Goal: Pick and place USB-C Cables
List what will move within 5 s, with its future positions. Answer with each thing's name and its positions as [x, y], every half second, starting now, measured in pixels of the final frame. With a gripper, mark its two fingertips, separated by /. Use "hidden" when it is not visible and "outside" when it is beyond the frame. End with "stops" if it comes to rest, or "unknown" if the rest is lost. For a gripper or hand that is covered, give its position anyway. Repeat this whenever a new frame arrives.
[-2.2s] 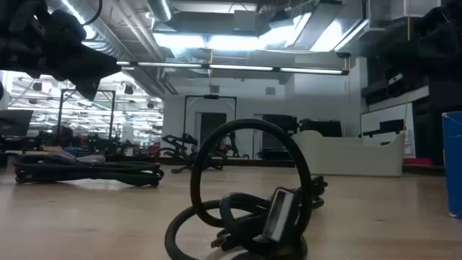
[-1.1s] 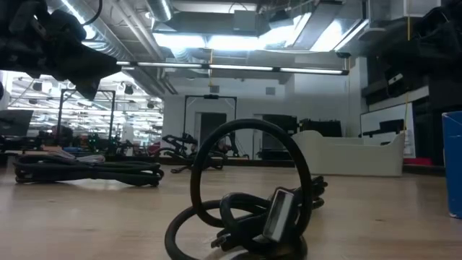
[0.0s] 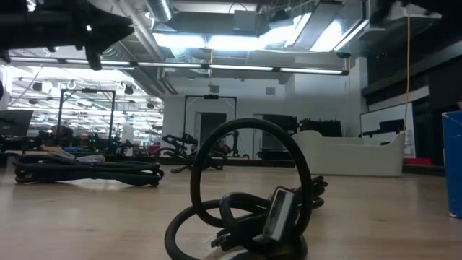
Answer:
thin black cable bundle: [192, 160] [192, 160] [192, 160] [192, 160] [192, 160] [192, 160] [199, 160] [261, 107] [318, 86] [336, 114] hidden
robot's left gripper: [135, 29]/[135, 23] [171, 65]/[174, 63] [174, 105]/[177, 104] [164, 115]/[167, 114] [137, 128]/[140, 128] [137, 127]/[140, 128] [138, 127]/[142, 127] stops
robot's right gripper: outside [276, 47]/[277, 50] [242, 94]/[243, 96] [200, 102]/[200, 104] [210, 146]/[212, 144] [214, 151]/[215, 150] [217, 165]/[218, 164] [256, 97]/[256, 97] [345, 76]/[345, 76] [364, 126]/[366, 125] [355, 120]/[359, 119]

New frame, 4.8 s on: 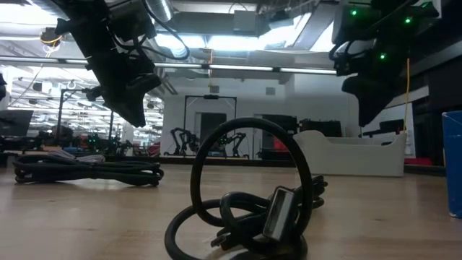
small light grey cable bundle: [78, 158] [78, 158] [78, 158] [78, 158] [78, 158] [85, 156] [120, 143] [196, 118] [287, 92] [327, 101] hidden
robot's left gripper: [140, 125]/[144, 125] [140, 125]/[144, 125] [140, 124]/[141, 127] [127, 136]/[130, 136] [96, 141]/[99, 142] [65, 158]/[69, 160] [65, 170]/[66, 170] [212, 88]/[213, 87] [296, 101]/[297, 100] [333, 106]/[337, 103] [285, 100]/[289, 96]
robot's right gripper: [362, 127]/[366, 125] [334, 93]/[339, 93] [326, 80]/[330, 83] [327, 78]/[330, 81] [327, 78]/[330, 81] [327, 78]/[330, 82] [327, 78]/[330, 82] [328, 79]/[331, 82] [350, 81]/[353, 83] [378, 71]/[382, 75] [379, 72]/[382, 75]

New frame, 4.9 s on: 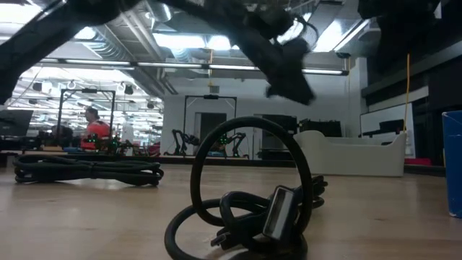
long thick black cable bundle: [89, 170] [89, 170] [89, 170] [89, 170] [91, 167] [254, 85] [305, 80] [305, 103] [305, 125] [305, 130] [305, 130]
robot's left gripper: [309, 103]/[313, 100] [195, 70]/[197, 66] [161, 88]/[156, 87] [110, 154]/[100, 153] [124, 189]/[117, 192] [265, 88]/[265, 89] [313, 78]/[314, 78] [333, 96]/[336, 95] [337, 87]/[342, 85] [304, 105]/[311, 103] [290, 135]/[296, 135]
robot's right gripper: [379, 71]/[382, 75] [376, 72]/[379, 74] [372, 72]/[375, 75] [374, 73]/[377, 76] [374, 73]/[377, 76] [375, 73]/[378, 76] [405, 71]/[405, 74] [427, 65]/[426, 71] [426, 65]/[425, 71] [425, 65]/[424, 71] [420, 66]/[419, 70]

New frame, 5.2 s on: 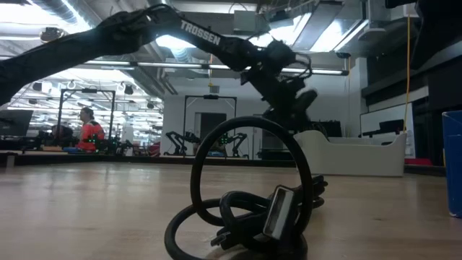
long thick black cable bundle: [305, 130] [354, 135] hidden hidden hidden hidden hidden hidden hidden hidden hidden
folded black cable bundle: [266, 196] [266, 196] [266, 196] [266, 196] [266, 196] [266, 196] [266, 196] [266, 196] [266, 196] [258, 193] [239, 182]
coiled white cable: hidden hidden hidden hidden hidden hidden [87, 170] [116, 169] [135, 168] stops
robot's left gripper: [304, 131]/[311, 130] [338, 115]/[344, 111] [250, 105]/[254, 101] [164, 75]/[161, 63] outside outside outside [144, 92]/[146, 89] [234, 32]/[235, 29] [397, 116]/[397, 116] [278, 188]/[278, 188]
robot's right gripper: [420, 66]/[419, 70] [419, 66]/[417, 70] [418, 66]/[416, 70] [412, 64]/[412, 68] [425, 46]/[422, 55] [456, 36]/[448, 48] outside/[455, 49] outside/[461, 43] [461, 29]/[451, 43] [461, 33]/[451, 46] [461, 36]/[451, 49]

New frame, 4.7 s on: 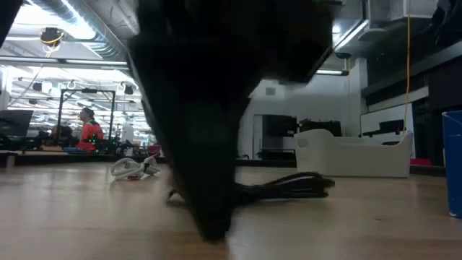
looped black USB cable with silver plug: hidden [234, 168] [234, 168] [234, 168] [234, 168] [235, 168] [239, 157] [274, 103] [344, 67] [338, 122] [351, 153]
folded black cable bundle: [253, 190] [230, 177] [224, 175] [224, 175] [222, 175] [221, 175] [228, 164] [275, 110] [346, 72] [334, 120] hidden
robot's left gripper: [228, 227]/[228, 227] [258, 160]/[258, 160] [209, 95]/[209, 95] [206, 139]/[205, 140] [238, 140]/[240, 140] [240, 140]/[245, 140] [235, 157]/[239, 160] [284, 87]/[284, 87] [343, 71]/[343, 71] [338, 98]/[337, 100] [312, 95]/[311, 98]
robot's right gripper: [461, 34]/[451, 47] outside/[454, 50] [456, 40]/[446, 51] [455, 40]/[446, 51] [455, 40]/[446, 51] [455, 40]/[446, 51] [455, 40]/[446, 51] outside/[461, 51] outside outside outside

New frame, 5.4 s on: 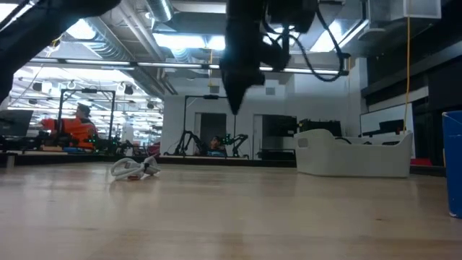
coiled white cable: [135, 168] [135, 168] [135, 168] [135, 168] [135, 168] [134, 168] [136, 167] [172, 158] [251, 142] [331, 126] hidden
robot's left gripper: [232, 105]/[232, 108] [157, 127]/[156, 129] [129, 146]/[129, 145] [168, 132]/[170, 131] [143, 140]/[149, 139] [149, 142]/[157, 140] [132, 182]/[142, 182] [242, 105]/[244, 104] [337, 55]/[339, 54] [342, 119]/[346, 116] [340, 118]/[345, 115]

